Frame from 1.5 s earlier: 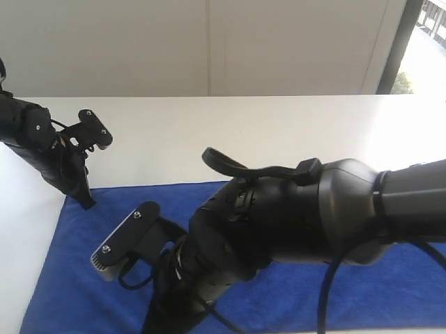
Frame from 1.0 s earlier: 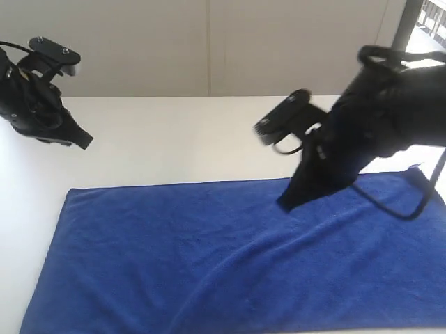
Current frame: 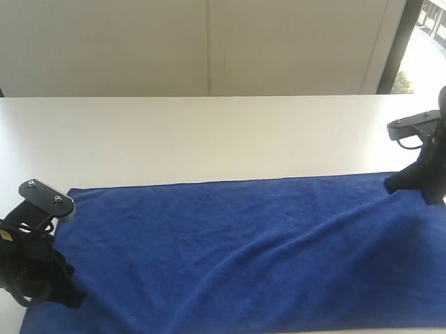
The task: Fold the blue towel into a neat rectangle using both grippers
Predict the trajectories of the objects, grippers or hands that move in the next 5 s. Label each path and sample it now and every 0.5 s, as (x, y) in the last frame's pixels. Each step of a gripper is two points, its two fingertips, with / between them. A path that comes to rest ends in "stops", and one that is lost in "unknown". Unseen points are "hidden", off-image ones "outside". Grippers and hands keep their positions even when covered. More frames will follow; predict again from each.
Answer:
blue towel: (251, 255) (256, 254) (261, 254) (264, 254) (265, 255) (265, 255) (265, 255) (265, 255) (265, 255) (266, 254) (251, 256)
robot's right gripper: (430, 202)/(430, 201) (440, 218)/(440, 218) outside outside outside outside outside outside outside outside (362, 196)/(364, 195)

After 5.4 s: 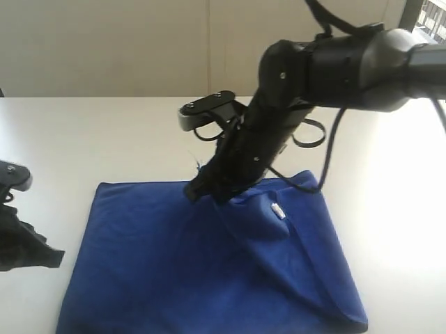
blue towel: (208, 259) (176, 260) (164, 260) (151, 259) (139, 259) (139, 260) (144, 259) (169, 254) (210, 248) (268, 240) (280, 238)
robot's left gripper: (45, 192)/(48, 193) (21, 178)/(24, 179) (11, 164)/(14, 164) outside outside outside outside outside outside (113, 145)/(115, 146) (198, 199)/(200, 201)
robot's right gripper: (214, 200)/(216, 199) (124, 215)/(126, 214) (103, 205)/(106, 204) (103, 147)/(106, 146) (73, 181)/(76, 180) (57, 207)/(97, 183) (209, 176)/(213, 172) (211, 223)/(211, 223) (328, 217)/(328, 217) (310, 192)/(310, 192) (340, 258)/(340, 258)

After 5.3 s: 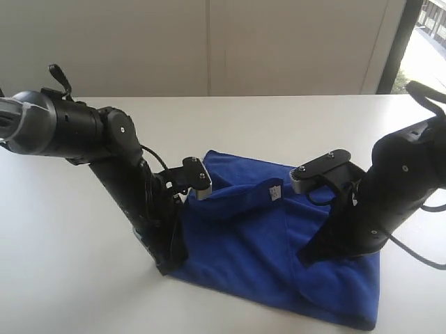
blue towel: (280, 238) (272, 243) (263, 248) (256, 252) stops
robot's left gripper: (204, 214)/(205, 216) (189, 247)/(190, 249) (185, 267)/(186, 269) (205, 130)/(207, 133) (252, 119)/(268, 147) (268, 131)/(287, 163) (274, 147)/(276, 150) (239, 202)/(239, 205) (206, 253)/(204, 257) (201, 254)/(198, 265) (174, 238)/(166, 270)
robot's right gripper: (334, 254)/(334, 254) (332, 251)/(332, 251) (328, 245)/(328, 245) (335, 166)/(335, 166) (315, 204)/(315, 204) (314, 203)/(315, 203) (314, 203)/(314, 203) (313, 201)/(313, 201) stops

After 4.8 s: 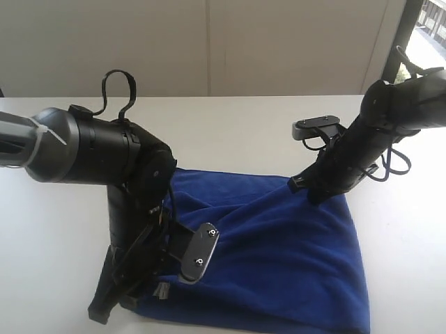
robot's left gripper: (186, 240)/(177, 272) (174, 196)/(169, 230) (158, 125)/(172, 151) (151, 138)/(166, 152) (164, 163)/(178, 171) (162, 159)/(177, 167) (160, 139)/(177, 147) (177, 148)/(192, 158) (189, 149)/(192, 151) (191, 136)/(192, 137) (183, 144)/(193, 156)
robot's right gripper: (311, 201)/(311, 201) (311, 201)/(311, 201) (313, 170)/(313, 170) (287, 172)/(287, 172) (260, 277)/(260, 277) (249, 289)/(249, 289) (213, 259)/(213, 259) (209, 257)/(209, 257) (209, 257)/(209, 257) (210, 261)/(211, 261) (211, 262)/(211, 261)

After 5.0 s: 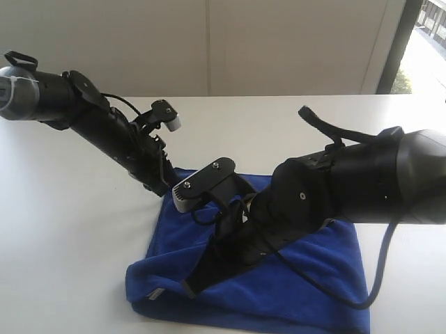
robot's left gripper: (183, 144)/(193, 156) (188, 160)/(190, 162) (185, 125)/(187, 126) (177, 109)/(179, 111) (171, 118)/(184, 128) (169, 102)/(186, 124) (179, 216)/(180, 236) (191, 246)/(192, 249) (192, 255)/(193, 258) (196, 215)/(209, 249) (190, 204)/(204, 240)
robot's right gripper: (211, 262)/(211, 261) (211, 262)/(211, 262) (213, 265)/(213, 265) (216, 259)/(216, 259) (217, 260)/(217, 260) (265, 199)/(265, 199) (292, 196)/(292, 196) (300, 220)/(300, 220) (294, 216)/(294, 216) (290, 225)/(290, 225) (265, 181)/(265, 181)

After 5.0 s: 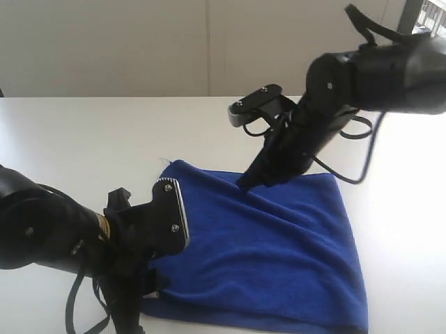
blue towel: (252, 249) (252, 249) (252, 249) (252, 249) (252, 249) (252, 249) (252, 249) (250, 250) (245, 253) (243, 250) (242, 248)
robot's left gripper: (190, 204)/(204, 240) (192, 215)/(206, 252) (206, 200)/(221, 250) (198, 195)/(209, 249) (204, 210)/(208, 264) (200, 232)/(202, 263) (200, 234)/(201, 266) (201, 248)/(201, 259) (189, 261)/(189, 272) (178, 282)/(178, 293) (171, 224)/(174, 235)
robot's right gripper: (265, 181)/(265, 181) (244, 184)/(244, 184) (244, 192)/(244, 192) (244, 192)/(244, 192) (244, 192)/(244, 192) (244, 192)/(244, 192) (244, 192)/(244, 192) (243, 191)/(243, 191) (243, 190)/(243, 190) (242, 190)/(242, 190) (257, 141)/(257, 141)

